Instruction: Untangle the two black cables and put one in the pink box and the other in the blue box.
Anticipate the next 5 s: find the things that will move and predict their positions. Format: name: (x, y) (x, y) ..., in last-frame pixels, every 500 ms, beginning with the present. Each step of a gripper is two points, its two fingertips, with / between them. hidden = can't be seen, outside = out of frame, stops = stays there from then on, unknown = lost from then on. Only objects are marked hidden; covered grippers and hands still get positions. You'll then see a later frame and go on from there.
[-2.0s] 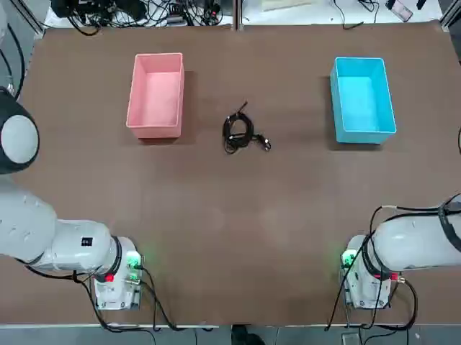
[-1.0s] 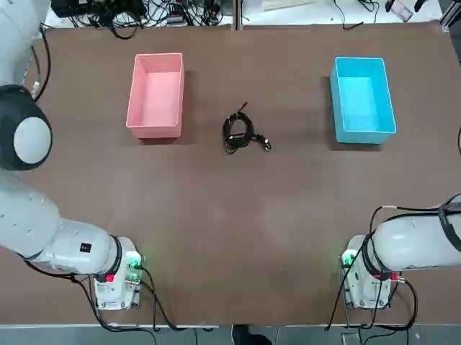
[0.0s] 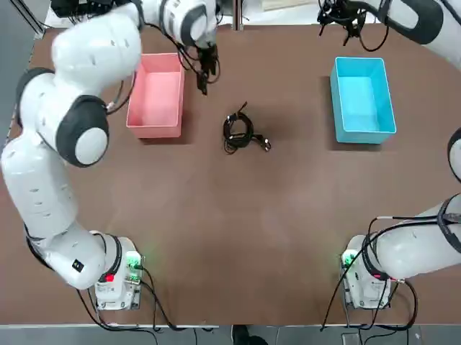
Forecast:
thick coiled black cable: (238, 129) (238, 129) (238, 129) (238, 129) (238, 131) (238, 126) (239, 108) (244, 92) (254, 91) (258, 90) (259, 88)
thin looped black cable: (246, 142) (246, 142) (246, 142) (246, 142) (245, 143) (244, 138) (245, 121) (250, 106) (261, 104) (266, 102) (266, 100)
left gripper: (205, 95)/(213, 78) (224, 112)/(226, 99) (232, 122)/(233, 110) (234, 123)/(236, 114) (235, 121)/(237, 117) (237, 116)/(239, 113) (236, 95)/(239, 92) (238, 78)/(241, 75) (248, 75)/(251, 73) (251, 75)/(254, 73) (252, 73)/(255, 71)
right gripper: (320, 36)/(344, 46) (309, 57)/(332, 68) (308, 63)/(331, 74) (305, 67)/(326, 78) (303, 68)/(326, 80) (303, 68)/(324, 81) (299, 69)/(318, 85) (292, 71)/(309, 91) (285, 77)/(300, 98) (279, 80)/(294, 102) (280, 84)/(289, 100)

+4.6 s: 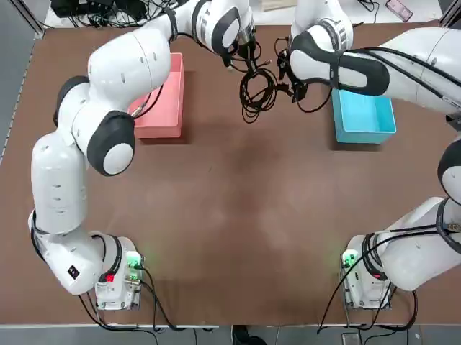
thick coiled black cable: (259, 88) (259, 87) (259, 86) (258, 86) (252, 86) (228, 84) (179, 74) (156, 85) (156, 94) stops
thin looped black cable: (266, 101) (266, 100) (266, 99) (272, 96) (302, 85) (354, 70) (379, 69) (375, 80) (367, 87) (359, 96) (351, 105)
left gripper: (252, 73)/(255, 71) (252, 73)/(255, 70) (252, 72)/(255, 70) (251, 71)/(254, 69) (245, 71)/(249, 69) (222, 68)/(226, 67) (174, 59)/(178, 57) (153, 70)/(157, 68) (151, 78)/(156, 76) (137, 60)/(136, 55) (123, 42)/(117, 34)
right gripper: (279, 82)/(292, 103) (280, 85)/(289, 100) (281, 87)/(285, 96) (288, 83)/(290, 91) (318, 67)/(321, 71) (362, 45)/(365, 48) (378, 44)/(381, 46) (371, 58)/(374, 59) (362, 65)/(365, 67) (356, 70)/(367, 70) (351, 74)/(368, 73)

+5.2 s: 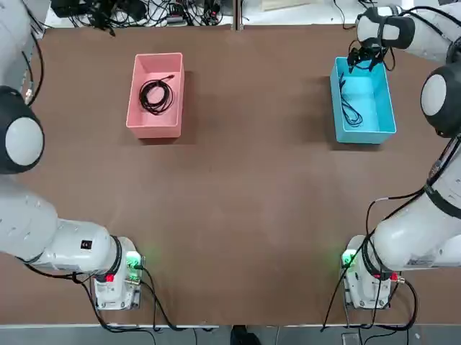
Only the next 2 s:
left gripper: (114, 37)/(107, 28) (103, 31)/(98, 23) (98, 28)/(93, 20) (101, 27)/(97, 19) (107, 27)/(102, 19)
right gripper: (350, 73)/(370, 71) (370, 42)/(394, 40) (387, 18)/(413, 16) (393, 9)/(422, 7) (395, 8)/(424, 6)

